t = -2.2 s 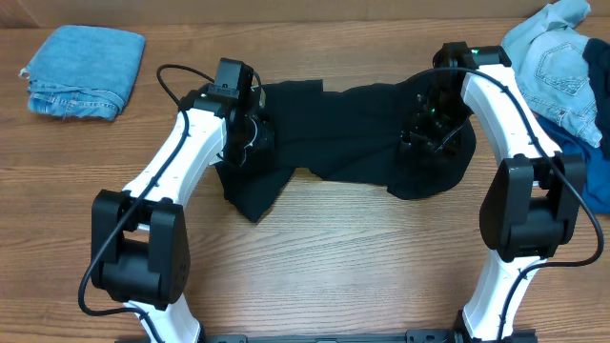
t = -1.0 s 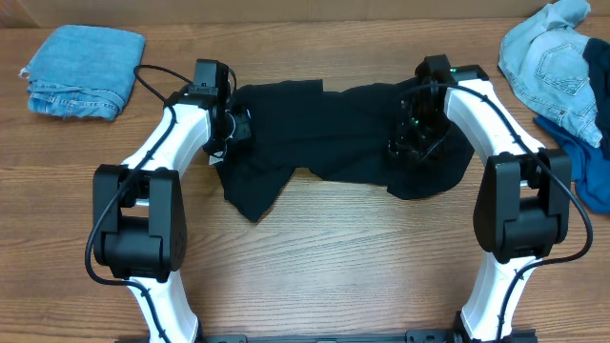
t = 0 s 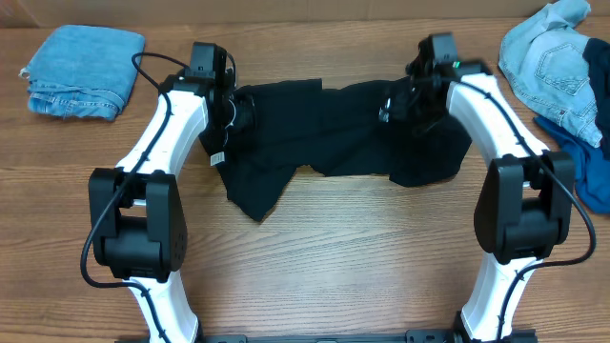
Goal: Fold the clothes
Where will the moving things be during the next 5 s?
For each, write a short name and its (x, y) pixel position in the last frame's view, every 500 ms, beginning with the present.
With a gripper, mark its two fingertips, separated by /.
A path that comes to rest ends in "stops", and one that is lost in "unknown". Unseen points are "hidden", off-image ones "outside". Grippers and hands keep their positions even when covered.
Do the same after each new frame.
robot's left gripper: (236, 129)/(258, 121) (235, 127)/(258, 119) (235, 128)/(259, 120) (234, 129)/(259, 121) (234, 130)/(260, 121) (234, 130)/(260, 121) (233, 130)/(260, 121) (233, 131)/(261, 122) (233, 131)/(261, 122) (248, 137)/(273, 132) (271, 162)/(298, 166)
robot's right gripper: (378, 115)/(412, 125) (404, 162)/(437, 173) (435, 149)/(491, 167) (418, 162)/(451, 192) (408, 167)/(437, 198) (408, 167)/(433, 194) (420, 175)/(425, 181) (446, 159)/(446, 159) (484, 136)/(484, 136) (482, 130)/(483, 130) (483, 126)/(483, 126)

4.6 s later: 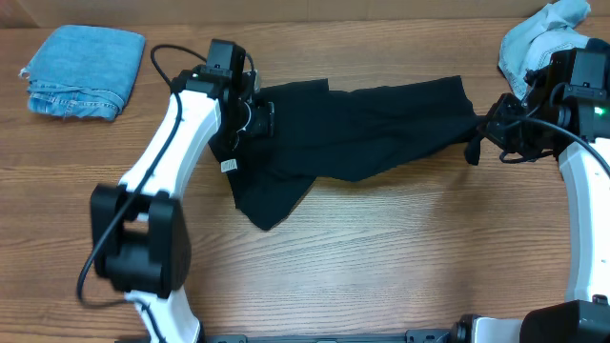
robot's left gripper: (250, 134)/(276, 130) (268, 186)/(295, 190) (256, 211)/(284, 218) (255, 210)/(281, 219) (261, 212)/(271, 216) (266, 169)/(267, 169) (226, 116)/(226, 116) (214, 130)/(215, 130) (226, 110)/(230, 110) (217, 124)/(237, 125) (276, 147)/(296, 152)
robot's right gripper: (483, 129)/(483, 129) (483, 126)/(483, 126) (483, 126)/(483, 126) (484, 124)/(484, 124) (484, 124)/(484, 124) (483, 125)/(484, 125) (484, 129)/(485, 129) (484, 138)/(484, 138) (471, 110)/(490, 122) (453, 129)/(479, 145) (447, 131)/(474, 147)

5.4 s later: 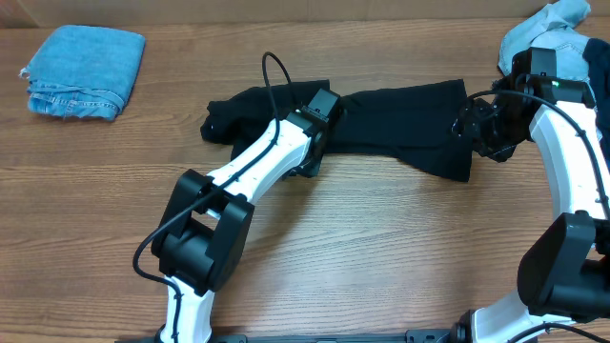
black t-shirt: (343, 123) (343, 123) (343, 123) (343, 123) (343, 123) (343, 123) (344, 122) (349, 110) (360, 86) (358, 63) (344, 76)
robot's left gripper: (278, 158)/(297, 163) (279, 160)/(293, 165) (279, 167)/(279, 167) (282, 158)/(282, 158) (282, 158)/(282, 158) (282, 158)/(282, 158) (281, 158)/(282, 158) (268, 102)/(268, 102) (207, 39)/(207, 39) (222, 4)/(222, 4) (162, 12)/(162, 12)
robot's right gripper: (447, 131)/(474, 148) (448, 133)/(475, 150) (477, 142)/(505, 165) (464, 166)/(484, 185) (449, 163)/(467, 184) (447, 169)/(452, 176) (452, 170)/(452, 170) (491, 120)/(491, 120) (526, 44)/(526, 44) (550, 9)/(550, 9) (561, 3)/(561, 3)

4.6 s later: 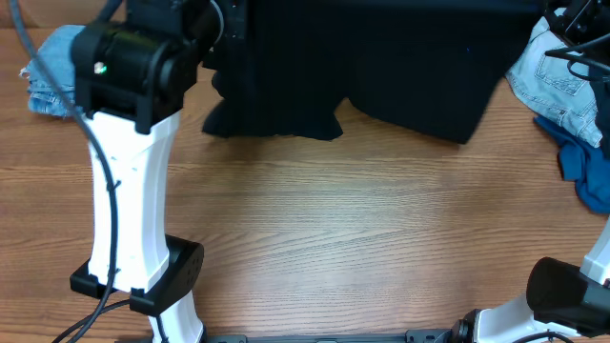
black t-shirt: (357, 59) (341, 80) (337, 95) (310, 72) (299, 58) (330, 63) (318, 102) (305, 133) (337, 75) (318, 23) (310, 131)
robot's left gripper: outside (137, 21)/(137, 21) outside outside (114, 62)/(114, 62) outside (84, 49)/(85, 49) (89, 18)/(89, 18) outside (118, 40)/(119, 40) (177, 88)/(186, 88)
robot's right gripper: (549, 3)/(549, 3) outside outside outside outside outside outside outside outside (517, 21)/(517, 21) (497, 87)/(497, 88)

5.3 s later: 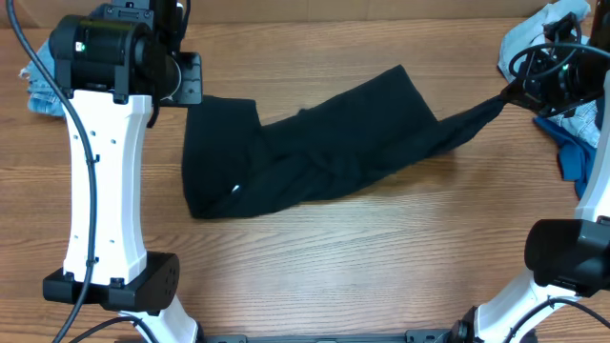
black t-shirt: (319, 152) (321, 153) (327, 156) (327, 156) (327, 156) (327, 156) (346, 144) (372, 129) stops
robot's left gripper: (168, 92)/(183, 92) (172, 93)/(193, 93) (207, 96)/(229, 96) (246, 104)/(264, 104) (250, 113)/(268, 113) (250, 115)/(269, 114) (244, 116)/(273, 114) (254, 90)/(279, 88) (269, 93)/(276, 92) (258, 96)/(265, 94) (246, 89)/(250, 88)
robot's right gripper: (503, 96)/(505, 97) (501, 89)/(507, 92) (451, 100)/(476, 110) (424, 99)/(429, 100) (388, 106)/(389, 106) (376, 112)/(376, 112) (443, 90)/(443, 90) (433, 91)/(440, 94) (408, 80)/(428, 91) (423, 51)/(448, 62) (413, 51)/(435, 63)

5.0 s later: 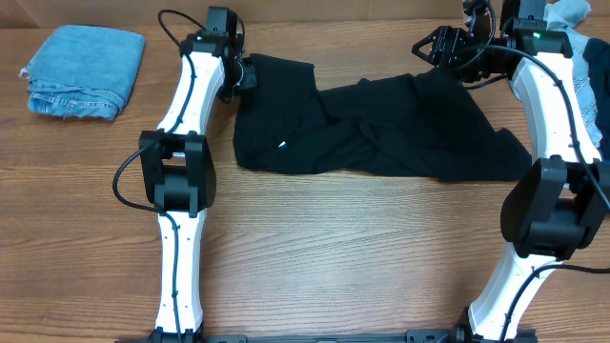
black t-shirt: (372, 129) (372, 129) (372, 129) (372, 129) (372, 129) (372, 129) (360, 119) (341, 112) (338, 110) stops
robot's left gripper: (246, 89)/(250, 88) (234, 85)/(240, 84) (216, 75)/(225, 73) (280, 76)/(290, 75) (284, 96)/(284, 96) (282, 87)/(282, 87) (248, 80)/(250, 80) (222, 75)/(224, 74) (204, 82)/(213, 79) (262, 79)/(283, 78) (272, 81)/(294, 80)
robot's right gripper: (413, 51)/(435, 63) (413, 51)/(434, 63) (412, 52)/(434, 63) (412, 54)/(434, 65) (412, 53)/(434, 64) (412, 53)/(434, 64) (412, 54)/(434, 65) (414, 67)/(439, 80) (416, 89)/(446, 105) (402, 87)/(432, 101) (404, 88)/(435, 102)

